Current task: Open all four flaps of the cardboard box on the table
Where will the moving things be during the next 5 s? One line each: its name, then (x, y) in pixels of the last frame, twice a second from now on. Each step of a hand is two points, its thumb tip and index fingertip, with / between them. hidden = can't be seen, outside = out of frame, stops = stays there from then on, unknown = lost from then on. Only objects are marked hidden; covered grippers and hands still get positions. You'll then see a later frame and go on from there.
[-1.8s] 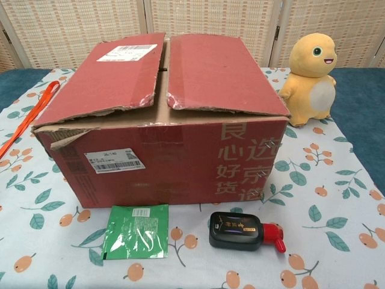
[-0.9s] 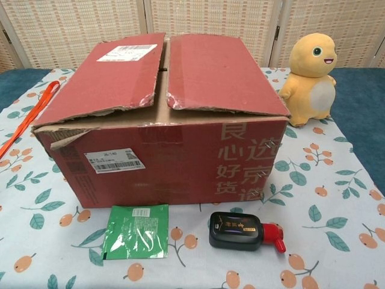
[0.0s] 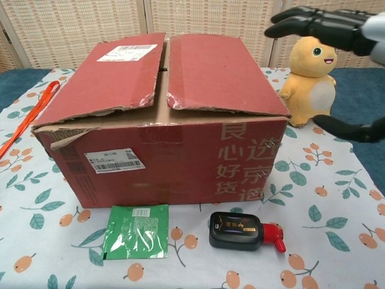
left robot hand: outside outside outside outside outside outside outside outside (48, 177)/(94, 82) (84, 151)/(114, 60) (122, 123)/(134, 42)
right robot hand: (313, 119)/(265, 33) (239, 111)/(194, 34) (197, 117)/(155, 48) (168, 107)/(130, 51) (170, 70)/(135, 0) outside outside outside outside outside outside

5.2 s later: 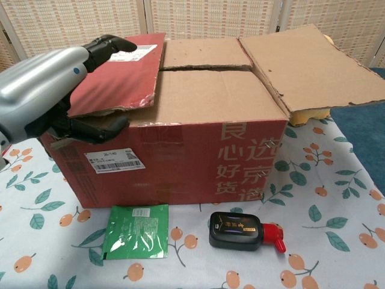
left robot hand: (127, 119)/(136, 48) (121, 110)/(132, 40) (120, 80)/(131, 0) (60, 6)/(63, 0) outside outside outside outside outside outside outside
right robot hand: outside outside outside outside outside outside outside (241, 47)/(214, 1) (202, 72)/(182, 32) (194, 67)/(176, 41) (186, 57)/(168, 22)

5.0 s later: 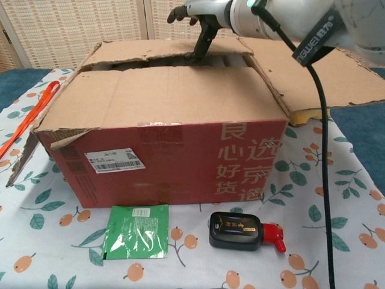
red cardboard box: (162, 119) (162, 119) (162, 119) (162, 119) (162, 119) (162, 119) (162, 119) (162, 120) (161, 126) stops
green sachet: (137, 232) (137, 232) (137, 232) (137, 232) (137, 232) (137, 232) (137, 232) (137, 232) (133, 240) stops
right robot hand: (186, 57)/(168, 22) (184, 7)/(168, 0) outside outside outside (203, 14)/(192, 3) (200, 39)/(190, 18) (195, 51)/(185, 31) (195, 55)/(184, 37) (199, 49)/(185, 30) (195, 20)/(177, 1)

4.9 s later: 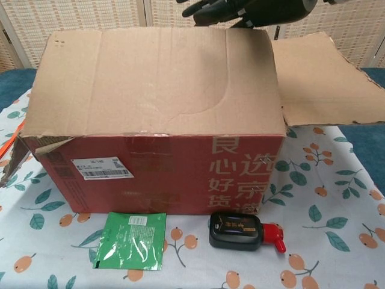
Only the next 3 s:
red cardboard box: (160, 127) (160, 127) (160, 127) (168, 138) (170, 144) stops
green sachet: (132, 241) (132, 241) (132, 241) (133, 255) hidden (134, 259) (134, 259)
right robot hand: (195, 20)/(177, 1) outside (280, 12)/(241, 0) (348, 64)/(242, 15) (377, 115)/(294, 25) outside outside

